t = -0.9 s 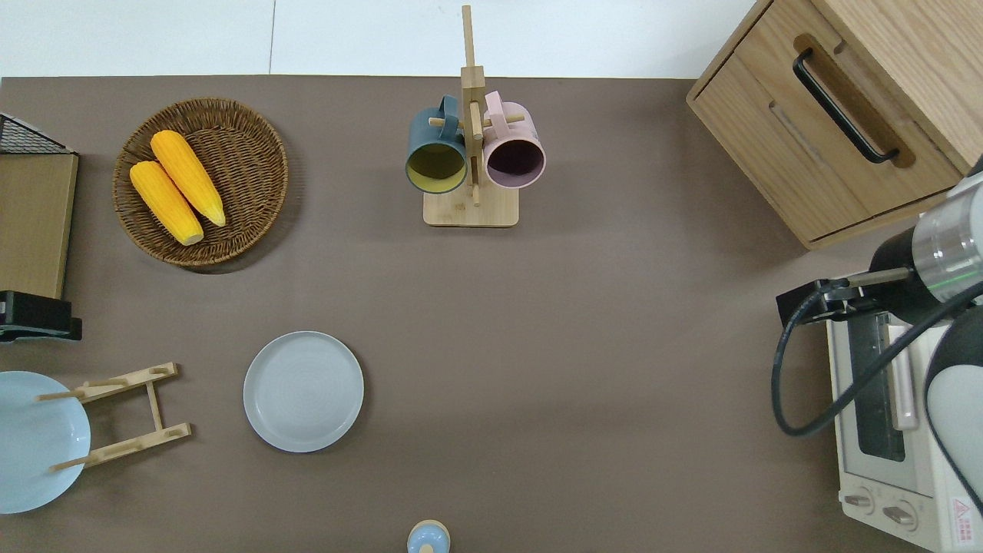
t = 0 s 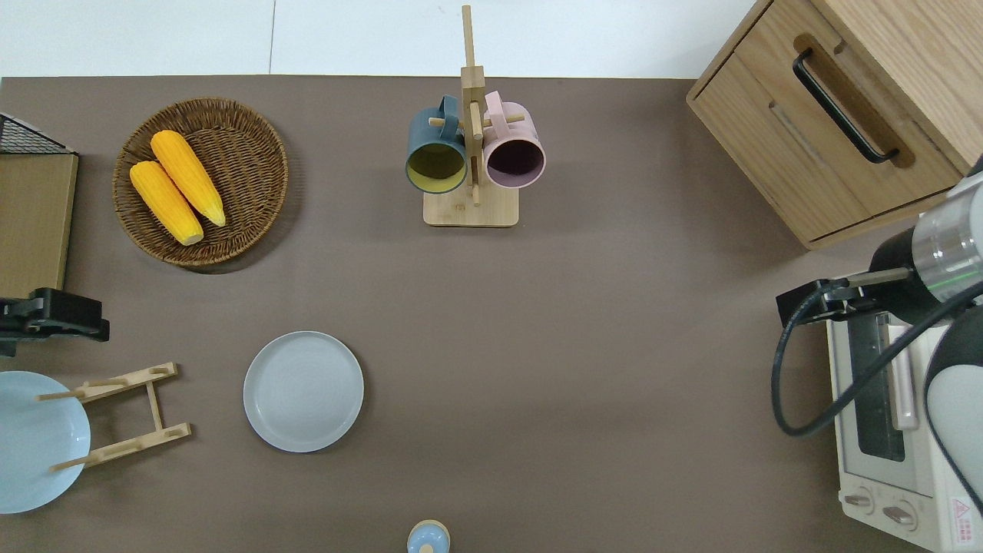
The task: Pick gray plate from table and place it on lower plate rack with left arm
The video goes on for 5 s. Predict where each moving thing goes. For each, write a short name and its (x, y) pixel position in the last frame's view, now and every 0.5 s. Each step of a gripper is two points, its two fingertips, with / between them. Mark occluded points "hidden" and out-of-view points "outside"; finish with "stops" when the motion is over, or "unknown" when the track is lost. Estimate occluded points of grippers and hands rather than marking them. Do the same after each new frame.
gray plate: (304, 392) (304, 392) (304, 392) (304, 391) (303, 387) (288, 378) (208, 377) (122, 392) (66, 409) (84, 425) (110, 410)
robot's left gripper: (104, 333)/(17, 348) (195, 328)/(125, 339) (250, 373)/(191, 384) (271, 391)/(220, 401) (256, 395)/(251, 396) (244, 388)/(243, 389) (184, 380)/(182, 380) (44, 400)/(42, 400) outside (17, 438)/(15, 439) (59, 419)/(56, 420)

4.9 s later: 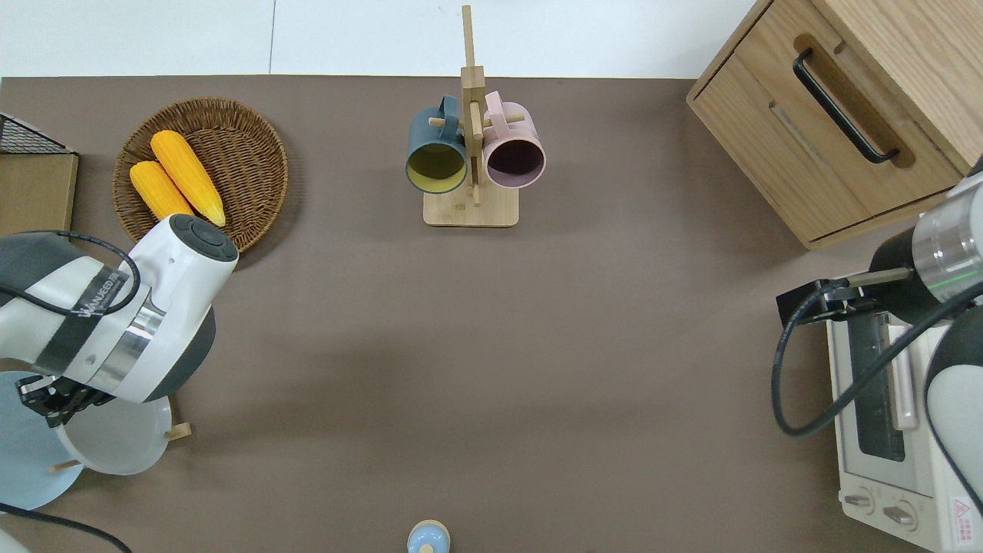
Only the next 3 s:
robot's left gripper: (55, 422)/(53, 422) (84, 412)/(56, 418) (149, 388)/(72, 409) (181, 329)/(100, 362) (134, 295)/(42, 330) (86, 306)/outside (113, 312)/(23, 309)

